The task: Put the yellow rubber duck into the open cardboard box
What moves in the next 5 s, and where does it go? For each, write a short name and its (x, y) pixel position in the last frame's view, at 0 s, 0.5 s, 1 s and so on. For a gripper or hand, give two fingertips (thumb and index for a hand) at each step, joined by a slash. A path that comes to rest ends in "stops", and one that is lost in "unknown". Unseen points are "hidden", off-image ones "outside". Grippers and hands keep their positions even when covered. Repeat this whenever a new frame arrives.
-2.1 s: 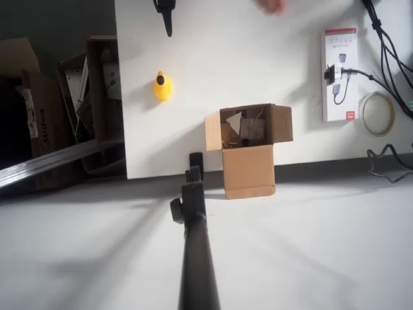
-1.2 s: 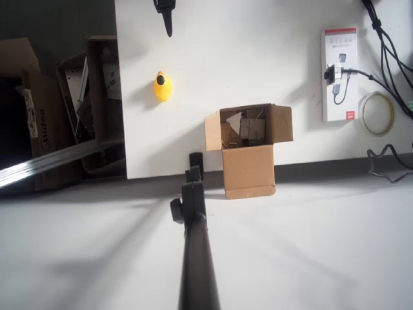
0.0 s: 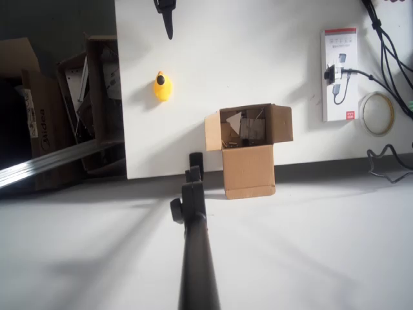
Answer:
yellow rubber duck: (163, 87) (163, 87) (163, 87) (163, 87) (163, 87) (163, 87) (163, 87) (162, 87) (162, 86) (164, 86) (183, 87)
black robot gripper: (170, 38)/(171, 39) (154, 36)/(159, 43) (151, 44)/(162, 53) (151, 53)/(167, 62) (162, 61)/(178, 68) (159, 69)/(175, 78) (156, 74)/(171, 84) (154, 77)/(168, 87) (154, 79)/(165, 87) (158, 80)/(167, 87) (176, 80)/(184, 87)
human hand: outside outside outside (412, 3)/(408, 20) (412, 9)/(409, 33) (411, 15)/(412, 39) (410, 21)/(412, 46) (408, 25)/(411, 52) (409, 26)/(410, 52) (410, 23)/(412, 50) outside

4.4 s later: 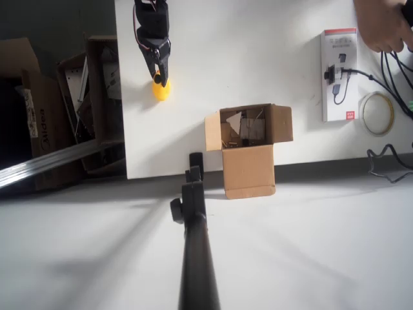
yellow rubber duck: (161, 86) (179, 87) (197, 87) (220, 92) (236, 98) (243, 104) (243, 110) (234, 128) (229, 136) stops
black robot gripper: (154, 79)/(164, 87) (172, 80)/(181, 87) (190, 81)/(198, 87) (211, 86)/(220, 92) (227, 93)/(236, 98) (234, 100)/(243, 105) (235, 107)/(242, 112) (238, 112)/(242, 115) (222, 101)/(224, 102) (193, 79)/(194, 80) (166, 55)/(167, 56)

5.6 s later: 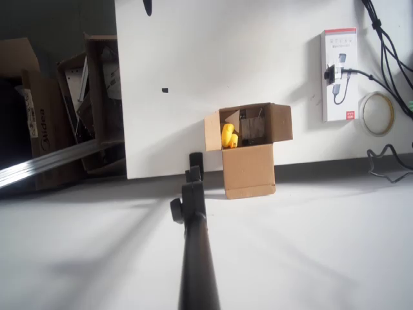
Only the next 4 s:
black robot gripper: (148, 15)/(150, 15) (145, 21)/(146, 22) (151, 28)/(153, 28) (157, 31)/(158, 31) (161, 32)/(162, 33) stops

